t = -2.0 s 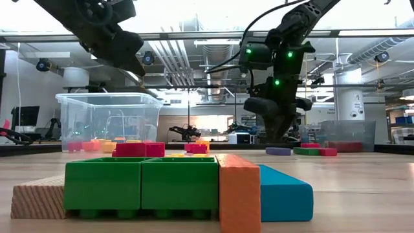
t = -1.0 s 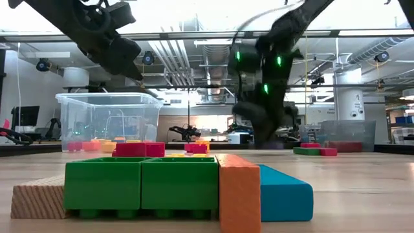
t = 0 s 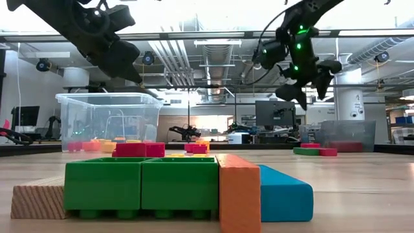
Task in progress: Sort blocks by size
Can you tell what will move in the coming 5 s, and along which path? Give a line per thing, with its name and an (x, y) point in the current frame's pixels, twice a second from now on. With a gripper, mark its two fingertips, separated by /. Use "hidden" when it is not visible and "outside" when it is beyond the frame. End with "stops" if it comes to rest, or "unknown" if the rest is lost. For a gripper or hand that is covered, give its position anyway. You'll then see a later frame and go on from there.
small red toy brick: (199, 149) (199, 149) (199, 149) (199, 149) (199, 149) (200, 149) (200, 149) (202, 149) (201, 147) (173, 94) (115, 118)
left gripper: (138, 87)/(142, 82) (163, 79)/(172, 73) (179, 84)/(191, 79) (182, 107)/(195, 105) (186, 129)/(199, 131) (189, 140)/(205, 143) (193, 148)/(211, 152) (196, 150)/(212, 153) (194, 147)/(207, 151) (164, 94)/(173, 97) (121, 88)/(134, 90)
right gripper: (305, 111)/(322, 100) (290, 105)/(309, 95) (283, 99)/(303, 90) (288, 91)/(308, 85) (293, 84)/(313, 80) (293, 82)/(314, 79) (293, 83)/(314, 80) (293, 83)/(314, 80) (294, 84)/(313, 81) (292, 84)/(312, 82) (291, 86)/(311, 83)

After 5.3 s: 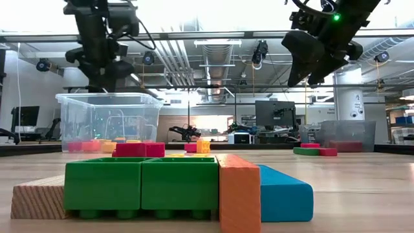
green wooden block: (306, 151) (306, 151) (306, 151) (306, 151) (302, 152) (297, 152) (294, 150) (291, 145) (289, 141) (310, 140) (331, 139)
left gripper: (94, 93)/(111, 94) (120, 87)/(129, 83) (138, 82)/(139, 74) (140, 85)/(139, 75) (140, 85)/(139, 75) (140, 85)/(139, 75) (140, 85)/(140, 75) stops
right gripper: (290, 87)/(310, 84) (282, 84)/(301, 85) (282, 96)/(296, 97) (293, 127)/(298, 124) (296, 146)/(301, 142) (288, 144)/(296, 140) (284, 142)/(293, 138) (282, 144)/(292, 139) (281, 146)/(292, 141) (282, 135)/(295, 129) (284, 124)/(299, 116)

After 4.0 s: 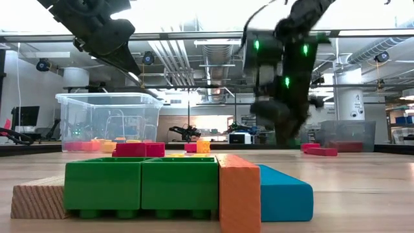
green wooden block: (289, 141) (310, 140) (331, 139) (353, 138) stops
small orange toy brick: (203, 147) (203, 147) (203, 147) (203, 147) (203, 147) (203, 147) (203, 147) (203, 147) (204, 147) (207, 140) (188, 130)
left gripper: (140, 85)/(141, 74) (140, 85)/(142, 75) (140, 85)/(142, 76) (140, 85)/(143, 77) (170, 69)/(177, 67) (201, 95)/(207, 94) (204, 127)/(210, 127) (203, 140)/(211, 141) (202, 148)/(211, 151) (205, 143)/(212, 145) (188, 122)/(196, 125)
right gripper: (281, 146)/(292, 141) (282, 135)/(295, 129) (284, 124)/(299, 116) (286, 113)/(302, 104) (281, 99)/(298, 89) (283, 77)/(302, 72) (285, 80)/(303, 74) (288, 85)/(304, 78) stops

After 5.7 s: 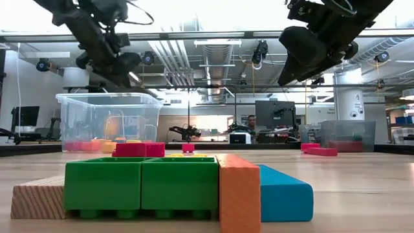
small orange toy brick: (113, 126) (82, 140) stops
small red toy brick: (188, 148) (188, 148) (188, 148) (188, 148) (188, 148) (188, 148) (188, 148) (188, 148) (188, 148) (189, 148) (181, 121)
left gripper: (119, 86)/(130, 89) (127, 82)/(139, 82) (137, 74)/(144, 71) (129, 67)/(136, 62) (115, 66)/(124, 62) (107, 68)/(116, 64) (105, 69)/(111, 66) (105, 68)/(111, 66) (105, 68)/(112, 65) (105, 68)/(112, 65) (107, 52)/(113, 50)
right gripper: (280, 85)/(299, 81) (280, 87)/(299, 83) (267, 95)/(284, 91) (228, 88)/(246, 88) (198, 103)/(218, 102) (184, 125)/(206, 123) (177, 143)/(199, 141) (176, 148)/(196, 147) (180, 150)/(195, 149) (182, 151)/(195, 148) (175, 125)/(188, 120)

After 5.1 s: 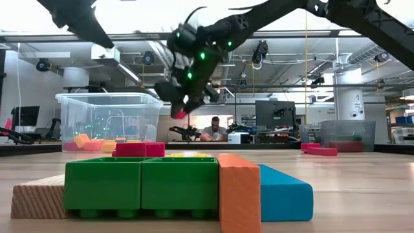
small red toy brick: (179, 114) (150, 92) (135, 101) (139, 136) stops
plain wooden block: (49, 196) (49, 196) (49, 196) (49, 196) (49, 196) (49, 196) (49, 196) (58, 191) (69, 185) (80, 179) (80, 179)
green toy brick: (105, 187) (105, 187) (105, 187) (105, 187) (105, 187) (105, 187) (105, 187) (109, 187) (114, 186) (120, 186) (120, 186)
green toy brick: (180, 187) (180, 187) (180, 187) (180, 187) (180, 187) (180, 187) (180, 187) (184, 187) (189, 187) (193, 186) (193, 186)
orange wooden block: (239, 193) (239, 193) (239, 193) (239, 193) (239, 193) (239, 193) (239, 193) (243, 193) (248, 193) (254, 193) (254, 193)
blue wooden block: (283, 195) (283, 195) (283, 195) (283, 195) (283, 195) (283, 195) (283, 195) (287, 195) (292, 195) (297, 195) (297, 195)
left gripper: (107, 49)/(114, 46) (104, 41)/(109, 39) (102, 37)/(106, 35) (104, 45)/(108, 42) (107, 63)/(113, 59) (74, 78)/(100, 81) (61, 105)/(84, 100) (68, 108)/(85, 101) (79, 105)/(92, 98) (89, 101)/(98, 95) (89, 141)/(103, 129)
right gripper: (173, 118)/(186, 113) (143, 92)/(158, 93) (126, 79)/(142, 84) (152, 69)/(165, 77) (212, 41)/(217, 52) (255, 16)/(255, 33) (281, 5)/(283, 15) (286, 2)/(289, 10) stops

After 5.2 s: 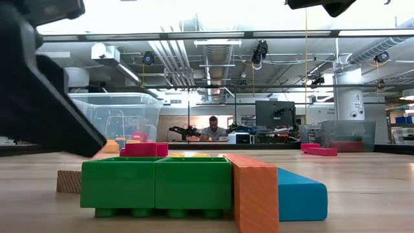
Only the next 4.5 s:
plain wooden block: (80, 179) hidden hidden hidden (176, 3) hidden hidden hidden hidden (278, 68)
left gripper: (89, 157)/(105, 142) (91, 195)/(107, 181) (94, 190)/(107, 179) (122, 91)/(132, 82) (145, 11)/(151, 4) outside outside outside outside (149, 47)/(155, 42)
right gripper: (287, 2)/(290, 8) (287, 1)/(292, 8) (289, 6)/(292, 13) outside outside outside outside outside outside (283, 60)/(289, 58)

